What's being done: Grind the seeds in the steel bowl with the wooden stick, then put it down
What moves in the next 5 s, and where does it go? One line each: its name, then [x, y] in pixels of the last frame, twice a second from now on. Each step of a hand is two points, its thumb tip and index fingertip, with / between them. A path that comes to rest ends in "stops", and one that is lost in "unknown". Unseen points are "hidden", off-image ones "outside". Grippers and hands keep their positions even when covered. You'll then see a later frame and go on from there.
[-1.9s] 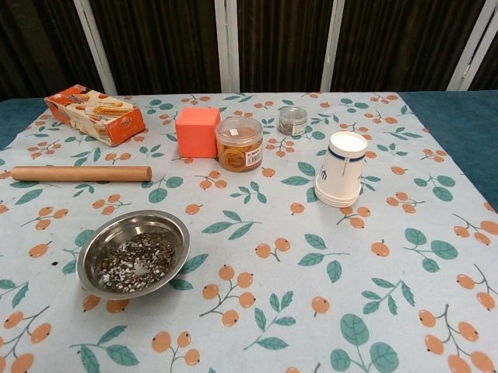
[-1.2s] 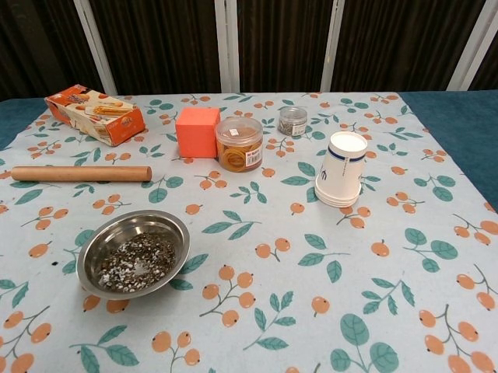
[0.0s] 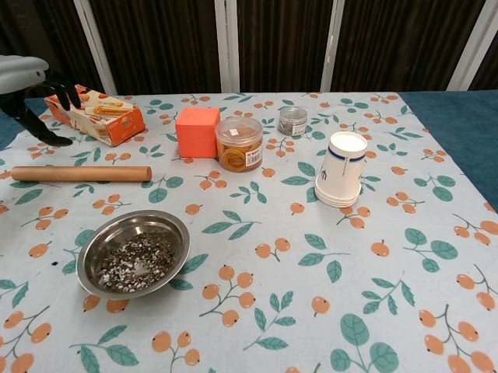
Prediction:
wooden stick: [82, 174] [82, 174] [82, 174] [82, 174] [84, 175] [93, 168] [108, 136] [122, 104] [124, 100] [125, 141] [129, 166]
five-fingered robot hand: [70, 142]/[79, 106] [109, 169]/[115, 142] [125, 181]/[130, 157] [135, 182]/[139, 165] [138, 176]/[140, 162] [147, 161]/[150, 146] [154, 114]/[155, 96] [145, 59]/[147, 42] [119, 40]/[131, 30] [106, 85]/[125, 70] [107, 113]/[126, 97]

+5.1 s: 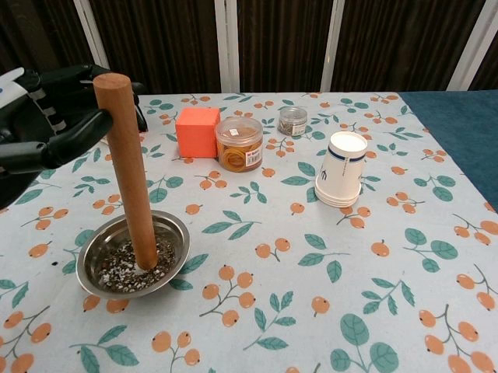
wooden stick: [129, 170] [125, 181] [127, 173] [126, 179] [120, 188] [117, 183] [123, 145] [121, 133] [63, 73] [32, 112] [52, 170]
five-fingered robot hand: [107, 117]/[126, 101] [105, 134]/[123, 115] [105, 120]/[124, 102] [109, 125]/[126, 107] [107, 138]/[124, 120] [106, 135]/[123, 116] [107, 91]/[125, 72] [111, 80]/[126, 61] [94, 39]/[93, 21] [73, 106]/[73, 85] [103, 169]/[101, 152]

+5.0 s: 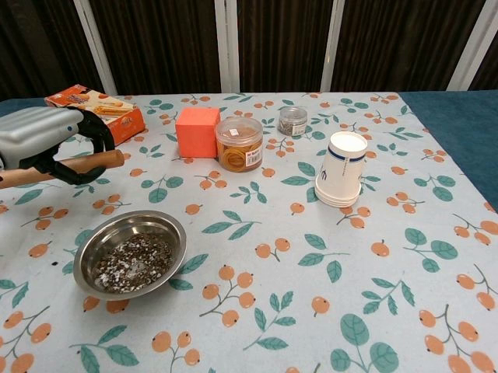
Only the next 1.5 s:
wooden stick: [52, 170] [51, 194] [62, 187] [65, 185]
five-fingered robot hand: [103, 169]/[101, 152] [103, 197]/[111, 177] [80, 178]/[104, 131] [55, 172]/[75, 92]

